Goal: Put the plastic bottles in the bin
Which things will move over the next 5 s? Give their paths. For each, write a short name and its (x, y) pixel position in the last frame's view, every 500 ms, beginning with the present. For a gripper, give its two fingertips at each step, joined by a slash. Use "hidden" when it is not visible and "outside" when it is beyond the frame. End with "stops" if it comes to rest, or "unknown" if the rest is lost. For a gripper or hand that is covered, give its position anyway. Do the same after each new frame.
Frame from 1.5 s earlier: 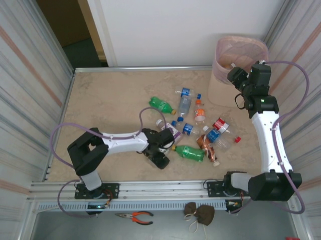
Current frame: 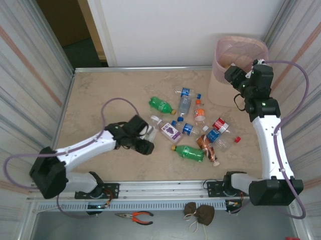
clear bottle with white cap: (149, 133) (148, 117) (146, 101) (156, 105) (160, 109) (160, 110) (160, 109) (198, 81) (233, 57) (251, 53) (247, 67)
robot's left gripper: (141, 144)/(151, 149) (141, 114)/(148, 119) (151, 108)/(154, 118) (162, 114)/(161, 128) (164, 117)/(163, 130) (165, 118)/(163, 132) (163, 114)/(163, 132) (160, 111)/(162, 129) (160, 111)/(162, 130) (160, 110)/(162, 127) (159, 108)/(162, 125)
robot's right gripper: (230, 70)/(240, 77) (214, 66)/(223, 69) (182, 85)/(187, 74) (163, 99)/(164, 84) (159, 101)/(160, 87) (156, 98)/(157, 89) (157, 96)/(158, 89) (191, 68)/(196, 64) (245, 37)/(252, 37) (260, 33)/(268, 35) (245, 58)/(252, 59)

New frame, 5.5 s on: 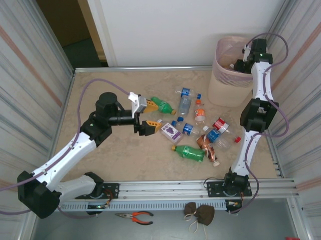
green bottle with yellow cap: (162, 106) (162, 106) (162, 106) (162, 106) (162, 106) (162, 106) (162, 107) (161, 107) (161, 106) (159, 94) (157, 96)
robot's left gripper: (158, 109)/(161, 125) (158, 109)/(161, 125) (155, 106)/(161, 121) (153, 106)/(163, 112) (145, 104)/(158, 101) (146, 107)/(157, 99) (151, 110)/(159, 100) (152, 109)/(159, 101) (152, 107)/(158, 100) (148, 89)/(155, 84) (146, 79)/(153, 84)
robot's right gripper: (237, 70)/(243, 71) (234, 70)/(246, 71) (238, 50)/(253, 50) (222, 62)/(238, 60) (218, 81)/(234, 79) (221, 86)/(236, 85) (221, 88)/(237, 87) (221, 89)/(237, 87) (222, 89)/(237, 87) (212, 90)/(226, 88) (187, 96)/(196, 87)

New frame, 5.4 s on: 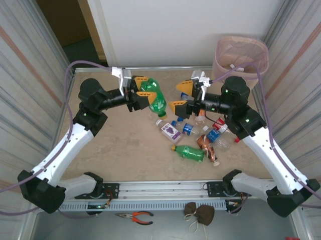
green bottle with yellow cap: (155, 97) (160, 104) (161, 105) (161, 105) (164, 103) (197, 73) (221, 58) (241, 49) (232, 56) (226, 67) (228, 69)
robot's left gripper: (153, 84)/(156, 95) (162, 92)/(161, 106) (164, 93)/(162, 108) (164, 93)/(163, 108) (160, 88)/(161, 109) (154, 87)/(157, 110) (154, 88)/(158, 108) (153, 87)/(158, 106) (153, 88)/(159, 106) (155, 88)/(161, 105) (155, 88)/(161, 104)
robot's right gripper: (170, 103)/(177, 88) (162, 113)/(164, 96) (160, 116)/(161, 101) (160, 115)/(160, 104) (161, 112)/(162, 101) (189, 79)/(195, 73) (235, 49)/(244, 51) (242, 44)/(250, 47) (226, 61)/(233, 63) (220, 73)/(229, 75) (220, 72)/(232, 76)

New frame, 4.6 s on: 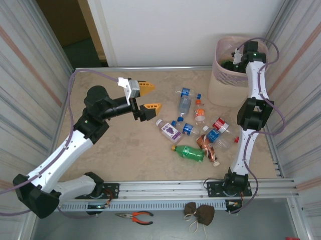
green bottle with yellow cap: (189, 152) (189, 152) (189, 152) (189, 152) (189, 152) (189, 152) (189, 153) (189, 153) (189, 154) (182, 149) (179, 123)
robot's left gripper: (155, 88)/(161, 105) (154, 88)/(161, 104) (153, 89)/(161, 103) (150, 90)/(159, 102) (145, 97)/(154, 107) (127, 101)/(138, 107) (113, 106)/(125, 108) stops
robot's right gripper: (220, 74)/(230, 76) (221, 70)/(234, 73) (226, 55)/(240, 57) (216, 71)/(232, 70) (194, 112)/(207, 107) (174, 144)/(181, 132) (170, 153)/(174, 142) (172, 155)/(175, 145) (174, 153)/(176, 147) (167, 149)/(170, 144) (169, 107)/(173, 105)

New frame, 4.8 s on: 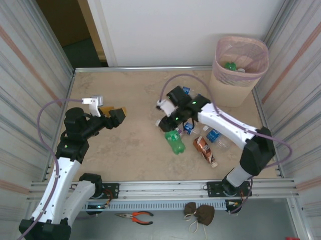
green bottle with yellow cap: (174, 140) (188, 98) (225, 70) (254, 50) (254, 62) (251, 69) (248, 71) (249, 70) (250, 70) hidden (250, 70)
robot's left gripper: (114, 108)/(125, 109) (115, 107)/(126, 108) (115, 108)/(126, 108) (115, 107)/(126, 107) (113, 107)/(124, 106) (111, 105)/(121, 104) (112, 106)/(122, 104) (112, 105)/(122, 104) (111, 105)/(121, 104) (112, 106)/(122, 105) (110, 106)/(120, 107)
robot's right gripper: (162, 128)/(165, 124) (192, 79)/(196, 80) (252, 50)/(254, 54) (273, 31)/(279, 34) (261, 43)/(267, 44) (250, 59)/(256, 60) (249, 60)/(256, 60) (246, 57)/(257, 58) (246, 51)/(259, 51) (222, 80)/(235, 77) (199, 119)/(209, 115)

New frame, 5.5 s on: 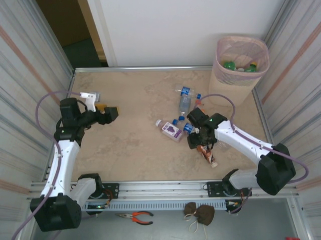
brown coffee bottle: (205, 151) (206, 151) (202, 154) (202, 153) (205, 142) (216, 114) (235, 77) (250, 48) (249, 48) (240, 61) (237, 64)
robot's left gripper: (107, 106)/(119, 109) (104, 105)/(115, 107) (104, 105)/(114, 107) (104, 106)/(114, 107) (103, 106)/(114, 107) stops
robot's right gripper: (193, 144)/(206, 140) (193, 144)/(206, 142) (193, 144)/(204, 142) (193, 143)/(203, 142) (196, 128)/(206, 127) (213, 100)/(222, 102) (239, 58)/(247, 64) (262, 23)/(272, 26) (250, 32)/(259, 32) (239, 49)/(247, 50) (236, 53)/(244, 54)

